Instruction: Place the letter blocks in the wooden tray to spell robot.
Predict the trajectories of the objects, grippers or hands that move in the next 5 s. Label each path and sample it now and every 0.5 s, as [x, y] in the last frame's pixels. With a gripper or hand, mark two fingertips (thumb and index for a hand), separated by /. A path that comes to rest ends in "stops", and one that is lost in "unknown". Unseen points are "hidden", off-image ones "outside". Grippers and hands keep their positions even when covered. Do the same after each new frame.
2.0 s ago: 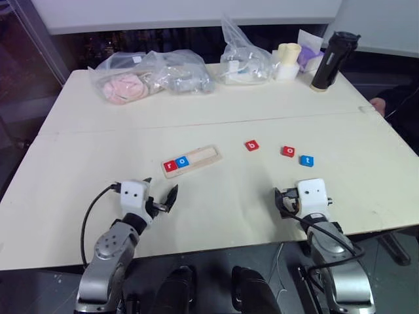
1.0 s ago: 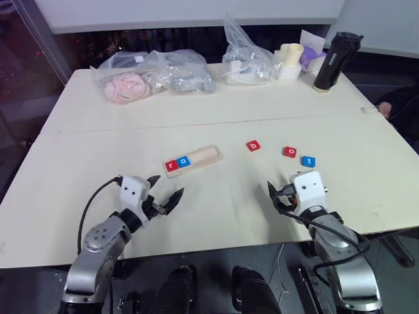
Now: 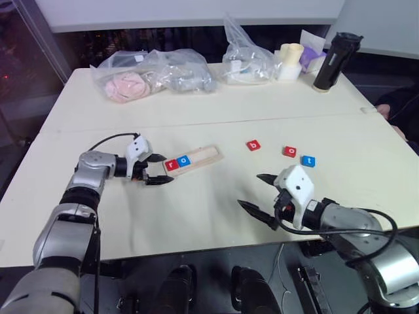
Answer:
wooden tray: [192, 161] [195, 161] [196, 160] [198, 161] [203, 167] [225, 194] [233, 204] [230, 204] [224, 203] stops
red letter r block: [172, 165] [173, 165] [175, 164] [177, 165] [182, 171] [199, 193] [207, 202] [204, 202] [198, 203] stops
blue letter o block: [183, 161] [185, 160] [186, 160] [188, 161] [193, 167] [212, 192] [221, 202] [218, 201] [211, 201] stops
red letter b block: [253, 145] [255, 145] [256, 146] [257, 146] [259, 147] [260, 147] [260, 147] [257, 147] [250, 145] [246, 144] [245, 144]
red letter o block: [289, 152] [291, 152] [292, 152] [293, 153] [295, 154] [296, 154] [296, 154] [296, 154] hidden [282, 149] [281, 149]
blue letter t block: [308, 162] [310, 162] [311, 163] [312, 163] [314, 164] [315, 164] [315, 164] [315, 164] hidden [300, 158] [299, 158]
left gripper: [166, 158]/[174, 179] [169, 158]/[177, 178] [172, 157]/[180, 177] [174, 157]/[182, 178] [179, 163]/[186, 183] [199, 184]/[200, 207] [208, 192]/[207, 218] [197, 190]/[198, 217] [170, 186]/[174, 213] [175, 159]/[186, 185] [179, 158]/[192, 185]
right gripper: [237, 200]/[256, 175] [238, 198]/[257, 174] [238, 194]/[258, 171] [238, 194]/[258, 170] [239, 194]/[259, 170] [245, 192]/[265, 168] [247, 191]/[267, 167] [246, 183]/[267, 160] [245, 163]/[267, 143] [237, 152]/[254, 135] [230, 148]/[245, 133]
human hand: [376, 107]/[386, 119] [378, 108]/[388, 120] [379, 110]/[389, 121] [381, 110]/[390, 122] [383, 111]/[392, 123] [385, 112]/[394, 124] [385, 112]/[395, 124] [381, 110]/[391, 122] [372, 104]/[382, 116] [367, 102]/[377, 114] [366, 101]/[376, 114]

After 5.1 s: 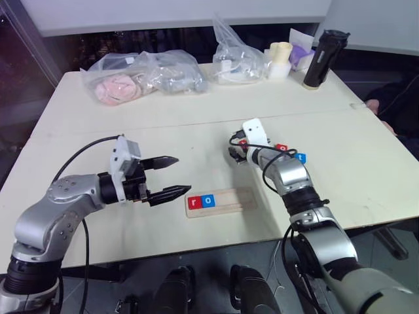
wooden tray: [221, 202] [221, 203] [221, 203] [224, 203] [232, 205] [240, 207] [248, 209] [248, 209] [246, 208] [242, 206] [236, 205]
red letter r block: [194, 202] [195, 203] [195, 203] [198, 203] [205, 204] [213, 205] [220, 205] [219, 204] [217, 204] [214, 203] [210, 203]
blue letter o block: [208, 201] [208, 201] [209, 201] [212, 202] [219, 203] [226, 204] [233, 206] [233, 205] [231, 204] [228, 203] [223, 202]
red letter b block: [245, 144] [247, 145] [259, 151] [278, 173] [286, 194] [299, 199] [315, 205] [323, 214] [322, 216] [318, 213] [310, 209]
red letter o block: [281, 149] [282, 150] [282, 150] [287, 151] [298, 155] [310, 159] [321, 163] [321, 163] [317, 162] [312, 159] [304, 156]
blue letter t block: [299, 158] hidden hidden hidden [317, 165] [329, 170] [341, 176] [340, 176] [337, 174] [331, 171] [323, 167]
left gripper: [179, 160]/[192, 187] [177, 163]/[190, 190] [178, 165]/[191, 192] [184, 166]/[196, 194] [187, 166]/[198, 194] [187, 167]/[198, 194] stops
right gripper: [229, 148]/[244, 132] [237, 147]/[249, 137] [252, 154]/[263, 145] [270, 175]/[283, 166] [279, 196]/[290, 186] [291, 202]/[303, 192] [306, 207]/[318, 197] [313, 214]/[328, 204] [307, 215]/[327, 204] [300, 216]/[321, 205] [303, 217]/[324, 205]
human hand: [366, 101]/[376, 114] [367, 102]/[377, 115] [367, 102]/[377, 114] [375, 104]/[386, 117] [392, 111]/[403, 123] [396, 113]/[407, 125] outside outside outside [411, 117]/[418, 126] [398, 112]/[408, 125]

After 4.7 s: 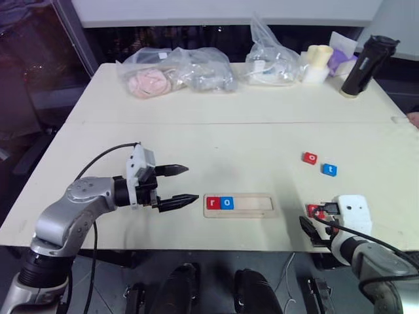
red letter b block: [316, 211] [307, 207] [309, 208] [309, 207] [309, 206] [301, 204] [265, 196] [242, 193] [239, 198] [237, 201] [237, 201]
red letter o block: [310, 158] [300, 155] [301, 155] [302, 156] [301, 155] [301, 155] [301, 155] [302, 156] [302, 156] [302, 156] hidden
blue letter t block: [329, 170] [319, 166] [320, 166] [321, 167] [320, 167] [319, 166] hidden hidden hidden hidden hidden
left gripper: [189, 169]/[200, 196] [190, 169]/[200, 196] [191, 171]/[200, 199] [192, 173]/[200, 202] [192, 175]/[201, 204] [191, 177]/[200, 207] [189, 181]/[198, 211] [189, 182]/[197, 213] [189, 179]/[198, 209] stops
right gripper: [299, 217]/[321, 205] [305, 217]/[326, 205] [312, 208]/[331, 188] [315, 209]/[327, 182] [309, 219]/[312, 191] [296, 217]/[298, 194] [262, 205]/[263, 187] [240, 200]/[240, 185] [238, 205]/[238, 190] [235, 209]/[235, 194] [239, 192]/[244, 174]
human hand: [408, 115]/[417, 127] [392, 110]/[403, 124] [392, 111]/[404, 126] stops

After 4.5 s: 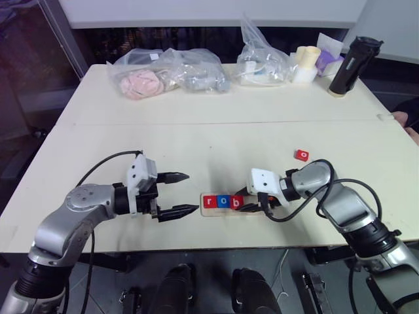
red letter o block: [302, 156] hidden hidden hidden hidden [297, 152] hidden hidden [291, 205] stops
left gripper: [190, 176]/[199, 207] [191, 177]/[200, 208] [191, 178]/[200, 209] [192, 179]/[201, 209] [193, 178]/[202, 208] [195, 177]/[204, 208] [195, 176]/[204, 206] [195, 175]/[204, 206] [196, 174]/[205, 204] stops
right gripper: [235, 209]/[235, 194] [239, 192]/[244, 174] [243, 175]/[252, 154] [257, 152]/[272, 134] [269, 151]/[287, 139] [281, 150]/[302, 145] [285, 151]/[305, 147] [289, 153]/[306, 149] [287, 184]/[301, 177] [282, 207]/[297, 191] [289, 214]/[299, 189]
human hand: [393, 113]/[404, 126] [393, 113]/[404, 126] [393, 113]/[404, 126] [393, 113]/[404, 126] [389, 111]/[400, 124] [386, 110]/[397, 123] [385, 109]/[397, 122] [386, 109]/[398, 122] [386, 107]/[396, 121] [390, 109]/[400, 121] [393, 111]/[404, 123]

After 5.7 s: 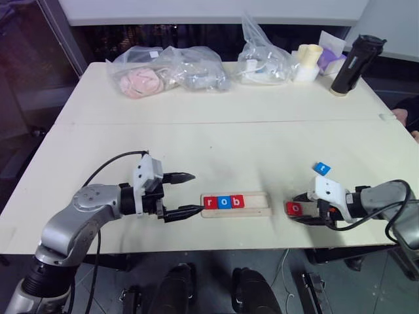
red letter o block: [294, 209] [275, 195] [252, 200] [252, 201] [252, 200] [250, 200] [250, 201] [250, 199] stops
right gripper: [292, 218]/[293, 199] [273, 203]/[274, 188] [252, 207]/[251, 191] [250, 208]/[250, 193] [250, 207]/[250, 192] [249, 208]/[249, 190] [251, 209]/[248, 180] [251, 205]/[249, 176] [249, 203]/[249, 174] [249, 204]/[249, 175] [251, 203]/[253, 174]
human hand: [393, 111]/[405, 125] [393, 112]/[405, 125] [393, 112]/[404, 125] [394, 113]/[405, 126] [397, 118]/[409, 129] [405, 125]/[414, 131] [404, 125]/[414, 131] [403, 123]/[412, 130] [403, 124]/[412, 131] [401, 122]/[414, 132] [400, 120]/[414, 131]

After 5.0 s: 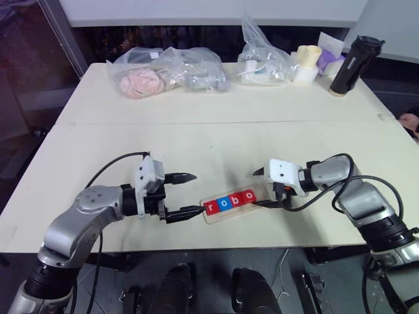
blue letter t block: hidden hidden [321, 168] [319, 167] [318, 167] [319, 167] [316, 166] [302, 191] [293, 201] [273, 196] [263, 189]
right gripper: [251, 203]/[253, 174] [264, 183]/[272, 158] [278, 158]/[297, 139] [300, 173]/[318, 155] [307, 174]/[324, 158] [310, 177]/[326, 162] [310, 172]/[322, 162] [301, 198]/[306, 186] [292, 209]/[295, 194] [273, 204]/[274, 189] [264, 196]/[264, 182]
human hand: [400, 120]/[414, 131] [399, 119]/[413, 131] [397, 117]/[413, 131] [394, 116]/[409, 130] [393, 116]/[407, 129] [395, 119]/[406, 131] [392, 118]/[403, 131] [394, 119]/[407, 129] [396, 119]/[410, 129] [397, 117]/[411, 129] [403, 124]/[413, 132]

